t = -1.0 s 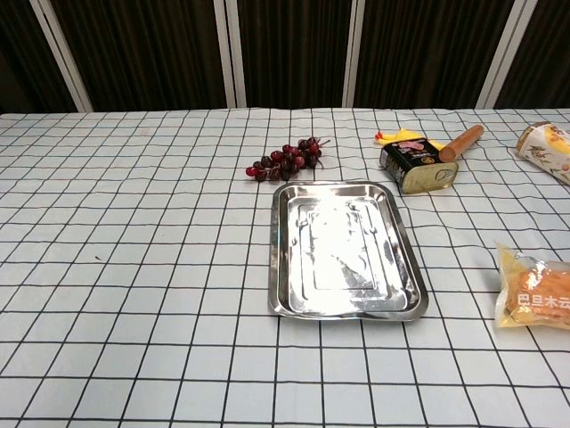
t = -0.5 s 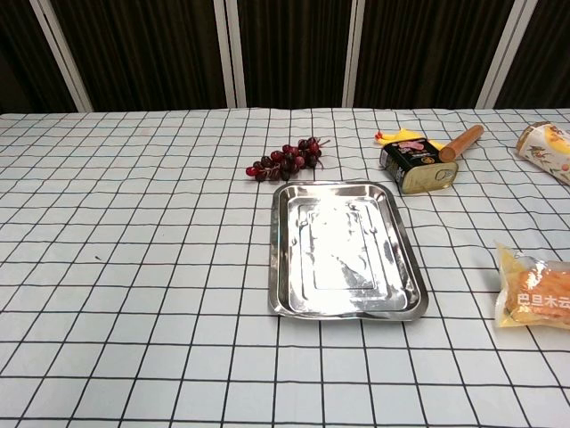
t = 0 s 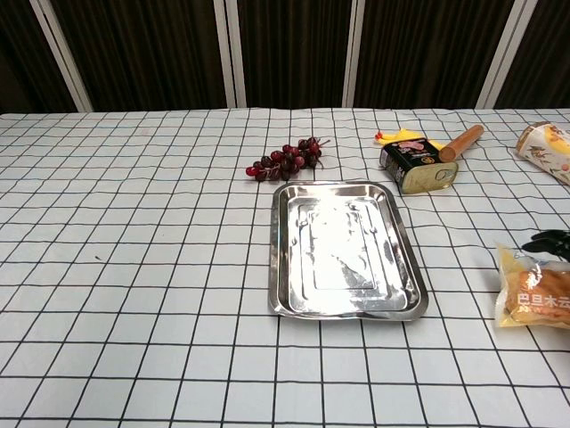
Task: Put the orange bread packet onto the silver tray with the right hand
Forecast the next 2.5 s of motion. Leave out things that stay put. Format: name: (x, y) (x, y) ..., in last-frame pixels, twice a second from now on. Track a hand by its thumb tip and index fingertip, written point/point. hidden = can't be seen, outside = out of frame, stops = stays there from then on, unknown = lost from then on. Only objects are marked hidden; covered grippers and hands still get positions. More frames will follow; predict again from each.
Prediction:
orange bread packet: (550, 292) (558, 307) (514, 259) (412, 236) (373, 226) (370, 224)
right robot hand: (568, 314)/(523, 247) (547, 325)/(519, 278) (488, 270)/(465, 229) (385, 243)/(367, 205) (367, 234)/(341, 171) (389, 231)/(349, 131)

